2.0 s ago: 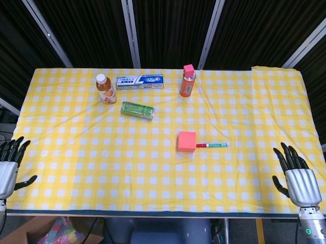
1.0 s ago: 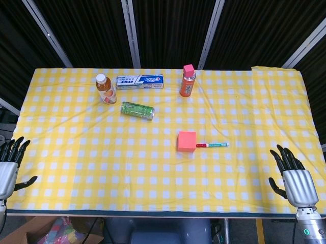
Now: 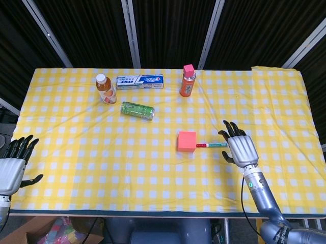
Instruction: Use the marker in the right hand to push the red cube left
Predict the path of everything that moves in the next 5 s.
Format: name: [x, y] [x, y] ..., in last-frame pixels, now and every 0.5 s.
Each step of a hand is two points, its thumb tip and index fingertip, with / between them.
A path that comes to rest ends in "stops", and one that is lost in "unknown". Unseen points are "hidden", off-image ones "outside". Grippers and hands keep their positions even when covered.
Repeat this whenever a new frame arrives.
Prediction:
red cube: [187, 142] [187, 142] [187, 142] [187, 142] [187, 142] [187, 142] [187, 142] [186, 142] [181, 142] [172, 144] [171, 144]
teal marker with red cap: [213, 145] [213, 145] [213, 145] [213, 145] [212, 145] [215, 138] [218, 138] [213, 140] [207, 141] [198, 143] [202, 141]
left robot hand: [43, 175]/[39, 139] [45, 175]/[41, 139] [45, 176]/[42, 139] [46, 176]/[42, 139] [46, 176]/[42, 139] [46, 176]/[42, 139] [47, 176]/[43, 139] [48, 176]/[44, 139] stops
right robot hand: [223, 152]/[219, 133] [221, 149]/[217, 133] [214, 148]/[211, 135] [210, 146]/[209, 139] [209, 147]/[209, 141] [213, 140]/[213, 136] [216, 141]/[215, 136] [211, 142]/[210, 137] [204, 143]/[203, 138] [195, 145]/[195, 140] [200, 144]/[199, 139]

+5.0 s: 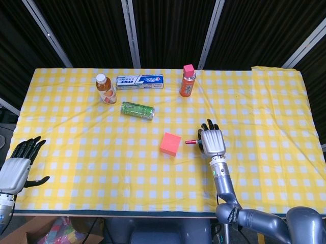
red cube: [171, 144] [163, 144] [156, 146] [155, 146] [155, 146] [154, 147] [147, 148] [139, 149] [135, 149] stops
teal marker with red cap: [202, 141] [189, 141] [182, 144] [184, 144] [189, 145] [183, 148] [174, 147] [165, 148] [165, 148] [186, 144] [216, 143]
right robot hand: [200, 144]/[199, 139] [187, 144]/[186, 139] [180, 146]/[179, 140] [181, 146]/[181, 141] [187, 148]/[186, 142] [181, 150]/[180, 145] [171, 149]/[171, 144] [163, 150]/[162, 145] [162, 150]/[162, 145] [183, 146]/[183, 141] [214, 145]/[214, 140]

